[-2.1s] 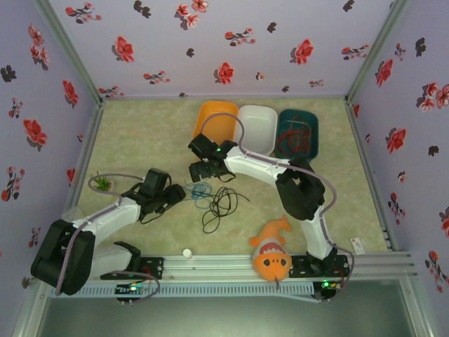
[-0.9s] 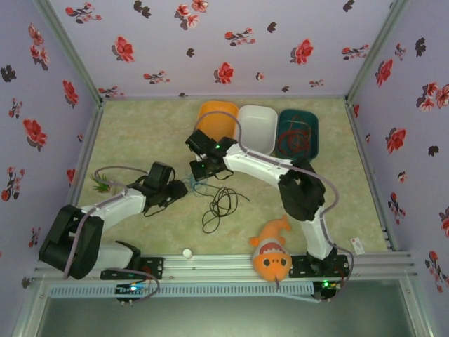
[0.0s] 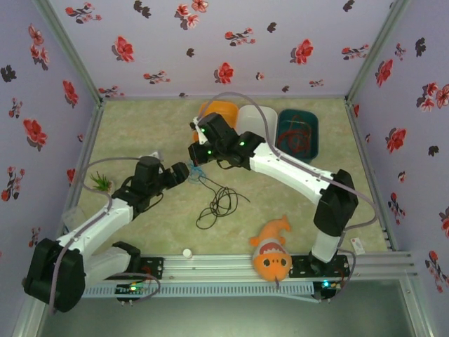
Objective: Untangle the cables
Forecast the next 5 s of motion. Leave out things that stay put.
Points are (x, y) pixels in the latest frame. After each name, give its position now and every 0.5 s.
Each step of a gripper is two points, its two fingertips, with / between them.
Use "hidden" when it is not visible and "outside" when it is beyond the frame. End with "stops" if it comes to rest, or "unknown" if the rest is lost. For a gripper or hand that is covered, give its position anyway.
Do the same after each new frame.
blue cable: (198, 171) (200, 167) (203, 163) (208, 159) (216, 155) (224, 150) (224, 148) (223, 146) (228, 134) (235, 137) (244, 135)
blue cable: (196, 174) (198, 171) (200, 168) (204, 166) (212, 166) (220, 166) (221, 166) (212, 168) (181, 166) (166, 174) (166, 184)
black cable: (217, 194) (218, 193) (219, 192) (220, 191) (223, 191) (226, 192) (224, 191) (219, 191) (200, 186) (186, 185) (186, 186)
black cable: (216, 209) (216, 208) (215, 207) (215, 207) (215, 206) (215, 206) (215, 206) (214, 205) (207, 201) (193, 198) (193, 198)
black cable: (227, 200) (227, 200) (227, 200) (228, 200) (228, 200) (229, 200) (229, 200) (227, 200) (216, 196) (200, 190) (200, 190)
robot's left gripper: (169, 176)/(185, 168) (178, 174)/(189, 168) (193, 160)/(196, 159) (188, 166)/(194, 162) (173, 176)/(184, 170) (192, 164)/(205, 168) (205, 166)/(219, 170) (206, 171)/(206, 171) (155, 169)/(155, 169) (152, 168)/(152, 168) (145, 181)/(152, 176)
robot's right gripper: (191, 153)/(192, 153) (186, 149)/(186, 149) (196, 147)/(196, 146) (222, 127)/(222, 127) (239, 108)/(239, 108) (233, 102)/(233, 102) (229, 102)/(229, 102) (231, 102)/(231, 102) (304, 90)/(304, 90) (325, 102)/(325, 102) (337, 84)/(337, 84)

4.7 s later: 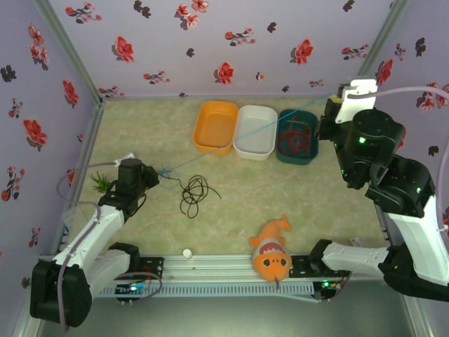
blue cable: (243, 135) (244, 136) (250, 121) (249, 123) (263, 124) (320, 122) (344, 106) (280, 94) (279, 99) (265, 98) (256, 107)
blue cable: (167, 175) (166, 190) (180, 183) (181, 182) (164, 176) (140, 167) (134, 155) (146, 147) (154, 149) (157, 152) (159, 154)
black cable: (186, 185) (187, 187) (191, 185) (191, 185) (189, 184) (183, 187) (177, 192) stops
robot's left gripper: (148, 173)/(152, 171) (143, 183)/(154, 175) (145, 188)/(157, 179) (161, 190)/(171, 182) (162, 187)/(163, 187) (120, 174)/(120, 173) (123, 152)/(123, 152) (140, 150)/(140, 149) (147, 153)/(147, 153) (151, 154)/(151, 154) (151, 156)/(152, 156)
robot's right gripper: (336, 97)/(336, 97) (319, 73)/(319, 73) (315, 50)/(315, 50) (304, 53)/(304, 53) (327, 55)/(327, 55) (438, 78)/(438, 78) (378, 59)/(378, 59) (301, 45)/(301, 45) (286, 26)/(286, 26) (300, 16)/(300, 16) (282, 36)/(282, 36)

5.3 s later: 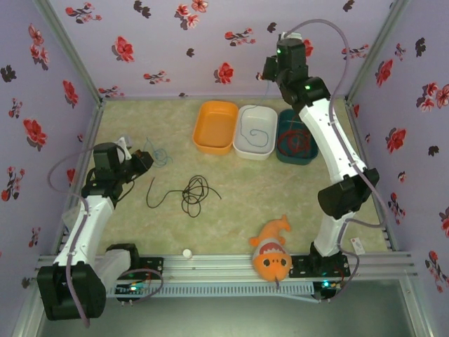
blue cable: (254, 121) (255, 128) (252, 136) (253, 139) (256, 141) stops
blue cable: (159, 155) (162, 156) (168, 154) (170, 153) (171, 148) (178, 143) (193, 147) (200, 151) (202, 144) (226, 132) (247, 124)
robot's left gripper: (151, 157)/(152, 156) (155, 157)/(155, 157) (161, 155)/(161, 155) (162, 155)/(163, 155) (163, 150)/(163, 150) (168, 142)/(169, 142) (185, 145)/(185, 145) (194, 144)/(194, 144) (192, 135)/(192, 136) (205, 118)/(205, 118) (242, 108)/(243, 108)
robot's right gripper: (277, 61)/(277, 61) (274, 98)/(274, 98) (265, 121)/(265, 121) (259, 130)/(264, 130) (257, 123)/(276, 123) (245, 124)/(269, 126) (194, 143)/(215, 137) (202, 139)/(216, 138) (236, 146)/(247, 148) (260, 137)/(284, 143) (295, 144)/(323, 154)

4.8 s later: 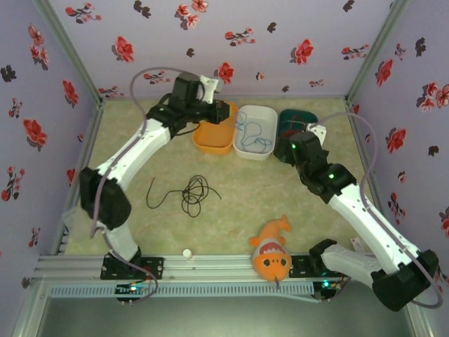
blue cable: (243, 124) (253, 124) (250, 136) stops
black cable: (177, 192) (177, 192) (177, 192) (177, 192) (177, 192) (177, 192) (177, 192) (177, 192) (177, 192) (180, 196) (189, 182)
black cable: (194, 198) (194, 198) (194, 198) (194, 198) (194, 198) (194, 198) (194, 198) (194, 198) (194, 198) (196, 200) (209, 188)
black cable: (200, 190) (200, 190) (200, 190) (200, 190) (200, 190) (200, 190) (200, 190) (200, 190) (200, 190) (202, 193) (220, 186)
robot's left gripper: (230, 110)/(230, 110) (249, 112)/(250, 112) (248, 127)/(254, 128) (242, 122)/(254, 123) (206, 112)/(229, 115) (146, 159)/(168, 149) (139, 196)/(160, 181) (152, 202)/(170, 193) (161, 204)/(172, 200) (171, 203)/(171, 203) (165, 183)/(165, 183)
robot's right gripper: (285, 142)/(312, 150) (305, 145)/(334, 156) (308, 142)/(337, 154) (304, 141)/(333, 151) (279, 145)/(303, 149) (222, 161)/(242, 158) (204, 180)/(217, 177) (190, 177)/(204, 174) (195, 183)/(206, 181) (204, 188)/(209, 187) (233, 183)/(236, 183)

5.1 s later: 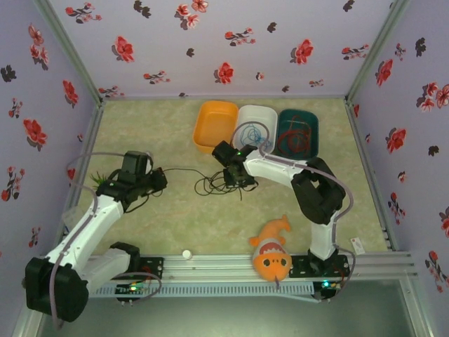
black cable: (191, 178) (186, 168) (181, 157) (183, 154) (190, 155) (190, 156) (186, 155) (190, 160) (194, 164) (193, 155) (191, 145)
black cable: (213, 185) (203, 179) (193, 172) (192, 170) (195, 169) (199, 169) (209, 179) (203, 179) (197, 180) (193, 177) (190, 174)
black cable: (224, 185) (211, 181) (197, 177) (195, 175) (198, 175) (202, 174) (218, 179) (228, 175) (237, 171) (234, 176) (231, 180)
robot's left gripper: (163, 179)/(164, 179) (148, 162)/(149, 162) (160, 150)/(160, 150) (178, 146)/(178, 146) (185, 149)/(185, 149) (182, 151)/(182, 151) (141, 133)/(142, 133) (143, 121)/(143, 121) (175, 151)/(175, 151) (168, 149)/(168, 149) (176, 138)/(176, 138)
robot's right gripper: (237, 184)/(239, 183) (249, 181)/(251, 181) (231, 174)/(239, 174) (206, 171)/(218, 171) (205, 181)/(216, 180) (211, 175)/(212, 175) (237, 190)/(237, 190) (254, 191)/(254, 191) (252, 179)/(252, 179) (243, 178)/(243, 178) (231, 177)/(231, 177)

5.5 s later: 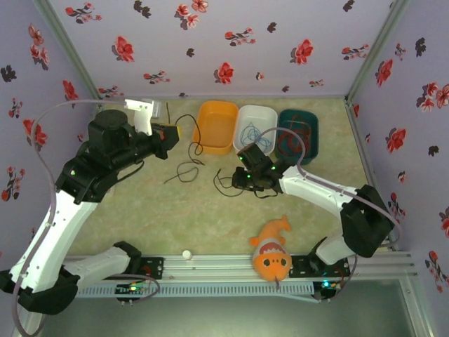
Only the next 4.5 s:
black cable: (189, 136) (204, 128) (206, 121) (217, 117) (221, 121) (220, 127) (218, 131) stops
black cable: (186, 171) (220, 200) stops
robot's left gripper: (179, 127)/(180, 128) (185, 121)/(185, 121) (191, 108)/(191, 108) (211, 98)/(211, 98) (221, 110)/(222, 110) (218, 120)/(218, 120) (212, 123)/(213, 123) (207, 122)/(208, 121) (205, 118)/(216, 114) (194, 110)/(213, 103)
robot's right gripper: (236, 182)/(240, 183) (228, 164)/(239, 166) (246, 161)/(262, 165) (260, 155)/(286, 162) (271, 151)/(297, 158) (272, 152)/(299, 159) (265, 155)/(291, 161) (261, 157)/(285, 162) (259, 158)/(281, 163) (251, 167)/(267, 169)

